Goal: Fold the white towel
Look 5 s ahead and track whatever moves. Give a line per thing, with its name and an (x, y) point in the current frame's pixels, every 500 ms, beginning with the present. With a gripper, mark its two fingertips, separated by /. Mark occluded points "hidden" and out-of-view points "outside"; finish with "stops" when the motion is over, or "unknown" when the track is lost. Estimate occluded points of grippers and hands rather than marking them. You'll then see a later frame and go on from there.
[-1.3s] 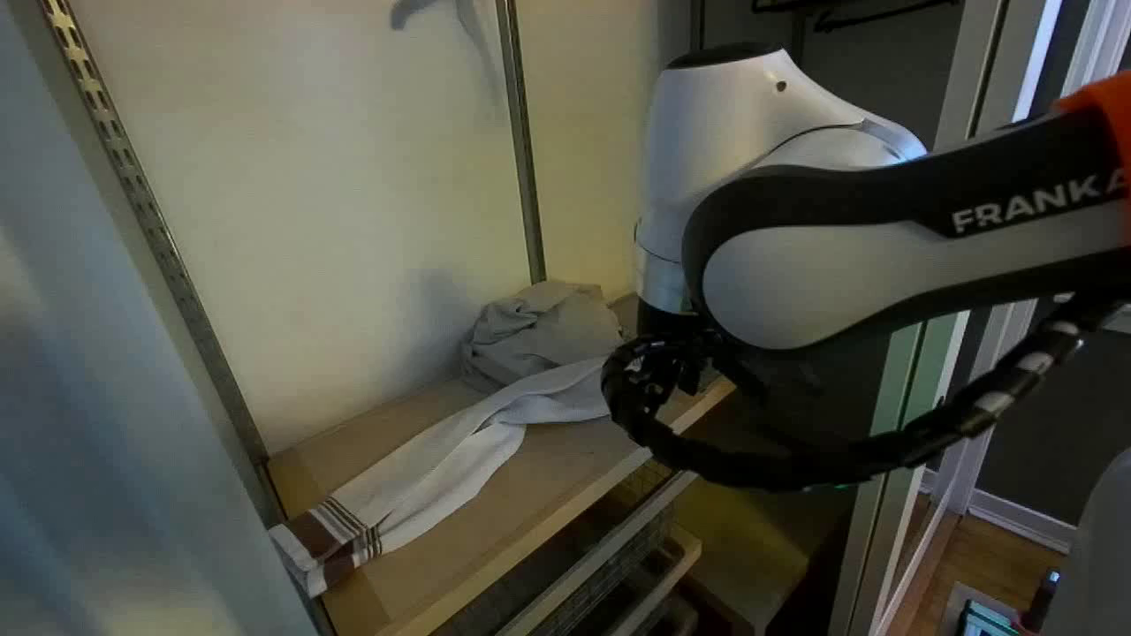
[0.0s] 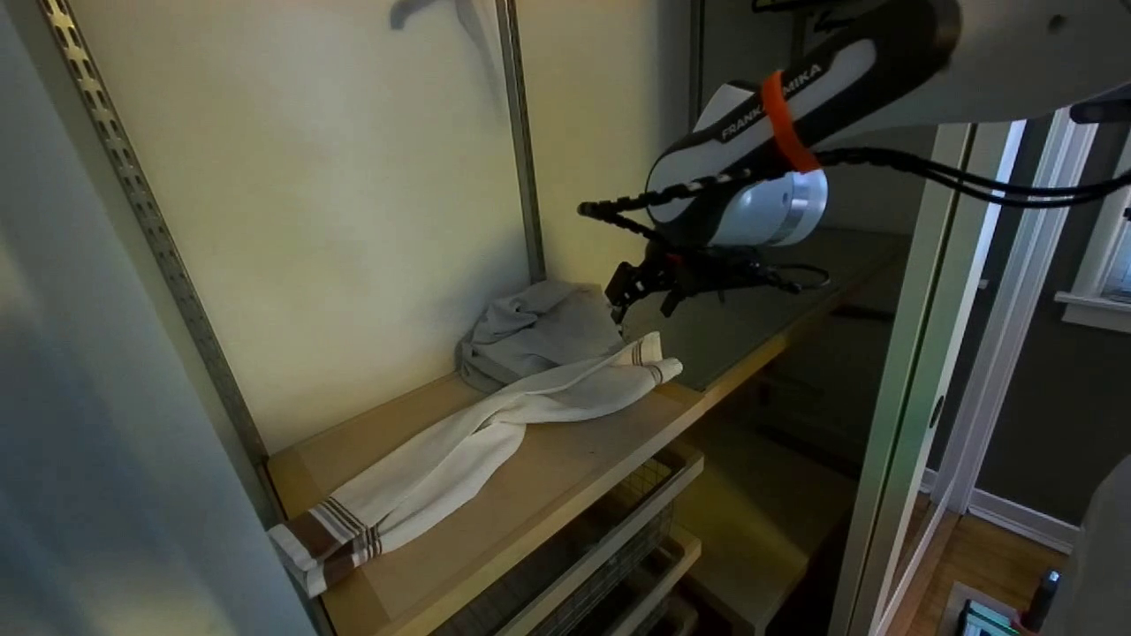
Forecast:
white towel with brown stripes: (459, 452) (459, 452) (459, 452) (461, 451) (462, 450) (462, 448) (446, 442) (431, 435) (385, 458) (408, 474) (409, 480)
gripper: (663, 314)/(617, 321) (662, 330)/(620, 332) (686, 363)/(645, 364) (664, 367)/(637, 367) (636, 360)/(632, 360) (607, 325)/(605, 325) (530, 285)/(529, 286) (383, 289)/(382, 290) (293, 363)/(291, 364) (377, 395)/(375, 396) (371, 415)/(369, 415)

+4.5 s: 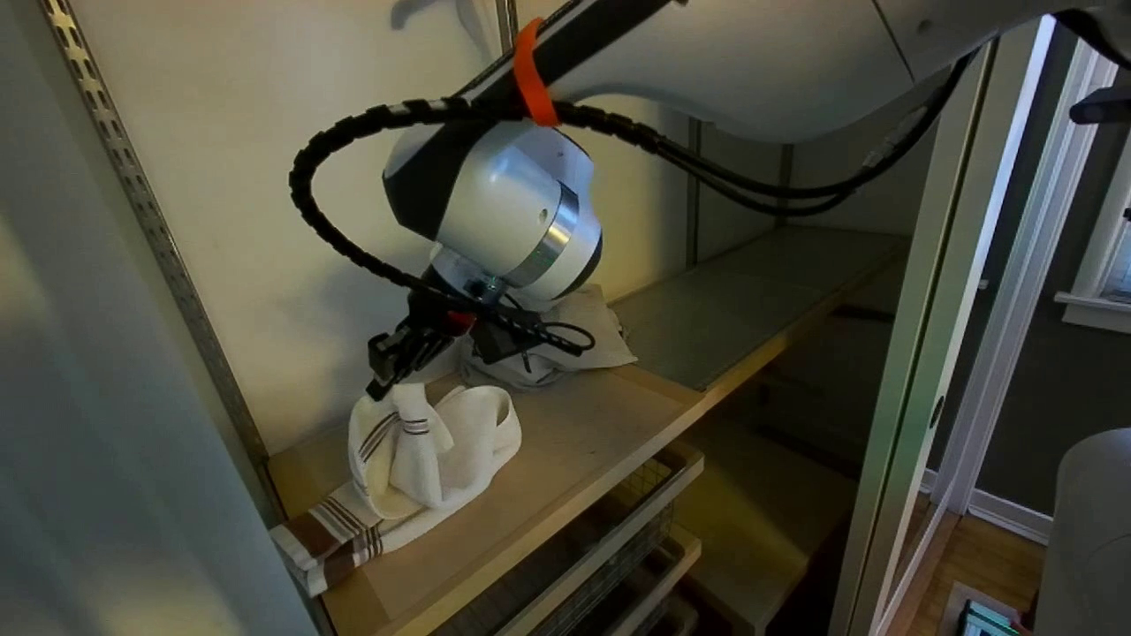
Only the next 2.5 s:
gripper: (377, 396)/(376, 396) (371, 418)/(369, 418) (391, 432)/(369, 440) (454, 368)/(401, 380) (570, 354)/(523, 378) (608, 320)/(561, 349)

